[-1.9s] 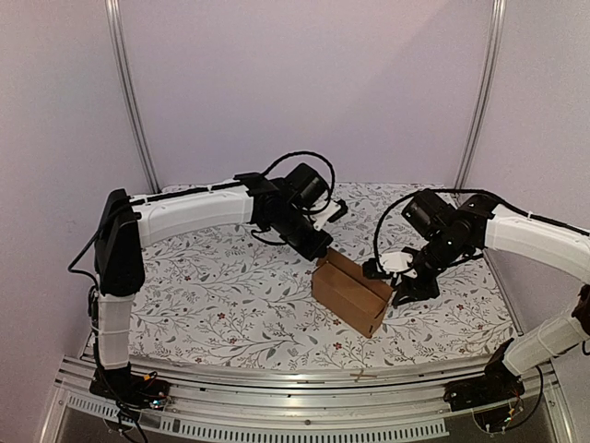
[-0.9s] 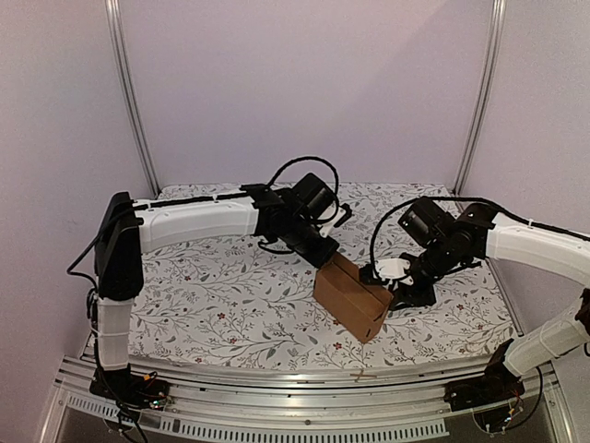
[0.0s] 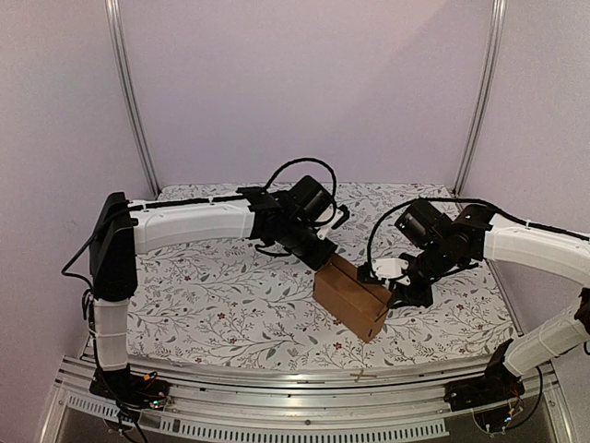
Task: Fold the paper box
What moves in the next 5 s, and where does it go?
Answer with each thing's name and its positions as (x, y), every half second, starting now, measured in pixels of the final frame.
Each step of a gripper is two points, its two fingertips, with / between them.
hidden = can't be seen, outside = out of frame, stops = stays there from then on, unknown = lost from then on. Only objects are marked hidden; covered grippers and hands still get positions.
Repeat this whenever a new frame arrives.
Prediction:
brown cardboard box: (351, 297) (352, 297) (351, 298) (349, 299) (347, 299) (347, 300) (345, 303) (342, 307) (340, 307) stops
robot's left gripper: (327, 260)/(327, 260) (326, 260)/(326, 260) (323, 262)/(323, 262) (322, 264)/(322, 264) (318, 264)/(318, 264) (319, 265)/(319, 265) (316, 272)/(316, 272) (311, 275)/(311, 275) stops
robot's right gripper: (389, 306)/(389, 296) (391, 306)/(390, 295) (388, 309)/(388, 298) (387, 308)/(387, 299) (386, 307)/(386, 300) (386, 307)/(386, 300) (384, 311)/(383, 304) (379, 322)/(377, 314) (384, 322)/(381, 308) (381, 317)/(378, 304) (369, 327)/(367, 321)

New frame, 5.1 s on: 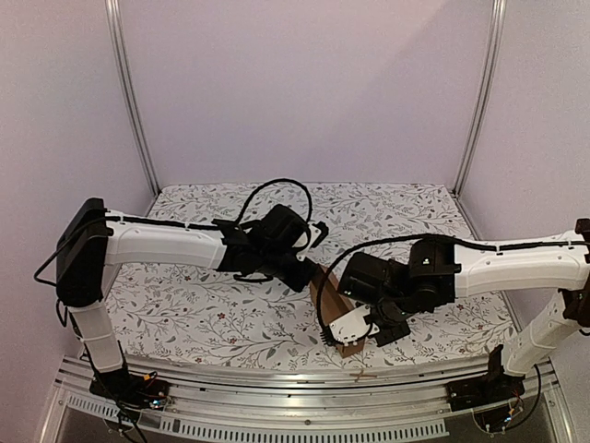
robot's left gripper: (312, 275)/(312, 275) (312, 275)/(312, 275) (306, 273)/(313, 278) (302, 255)/(316, 258) (315, 272)/(332, 266) (325, 283)/(337, 278) (335, 282)/(341, 279) (332, 287)/(333, 286) (329, 288)/(330, 288) (325, 290)/(326, 290) (324, 289)/(325, 289)
robot's right gripper: (368, 328)/(365, 323) (377, 325)/(374, 318) (379, 324)/(376, 316) (383, 321)/(380, 311) (396, 303)/(394, 291) (397, 304)/(396, 291) (393, 312)/(391, 299) (369, 329)/(366, 320) (355, 334)/(353, 328) (344, 339)/(343, 334) (342, 320)/(341, 315)

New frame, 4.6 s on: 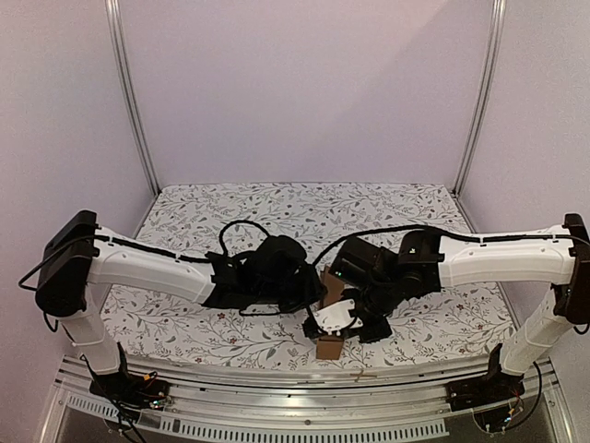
robot's left gripper: (324, 290)/(325, 290) (324, 289)/(325, 289) (312, 291)/(319, 287) (290, 286)/(294, 286) (307, 231)/(321, 230) (323, 260)/(336, 261) (324, 271)/(332, 272) (321, 273)/(326, 273) (319, 270)/(324, 270) stops
robot's right gripper: (345, 337)/(344, 332) (335, 324)/(333, 319) (320, 331)/(319, 326) (320, 330)/(319, 324) (328, 332)/(326, 326) (331, 335)/(329, 329) (333, 336)/(331, 330) (339, 335)/(336, 328) (342, 342)/(338, 333) (333, 338)/(330, 330) (327, 358)/(326, 355)

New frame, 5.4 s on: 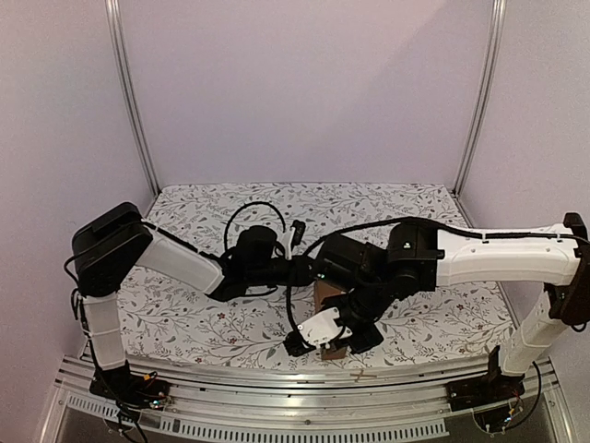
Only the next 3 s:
robot's left gripper: (320, 271)/(326, 270) (321, 271)/(327, 271) (320, 269)/(325, 270) (321, 270)/(326, 270) (321, 270)/(327, 271) (319, 269)/(329, 271) (282, 210)/(306, 217)
robot's right gripper: (329, 352)/(327, 348) (334, 342)/(333, 340) (339, 356)/(338, 354) (333, 323)/(333, 320) (334, 335)/(333, 332) (341, 308)/(339, 300) (400, 237)/(410, 214)

